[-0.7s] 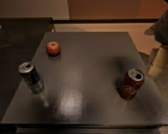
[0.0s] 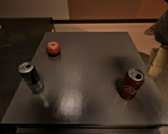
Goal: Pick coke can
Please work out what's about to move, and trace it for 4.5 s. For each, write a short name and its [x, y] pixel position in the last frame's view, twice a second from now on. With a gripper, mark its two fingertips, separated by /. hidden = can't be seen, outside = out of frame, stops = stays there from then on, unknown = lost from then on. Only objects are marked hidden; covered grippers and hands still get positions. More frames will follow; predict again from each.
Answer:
red coke can: [132, 84] [132, 84] [132, 84] [132, 84] [132, 84] [132, 84] [132, 84] [132, 82] [132, 80] [131, 72]
robot gripper: [145, 33]/[148, 77] [144, 43]/[149, 89] [142, 50]/[149, 96] [139, 54]/[146, 101] [135, 57]/[143, 102] [132, 62]/[138, 101] [127, 72]/[130, 93] [128, 70]/[128, 90] [128, 68]/[126, 87] [128, 58]/[125, 79]

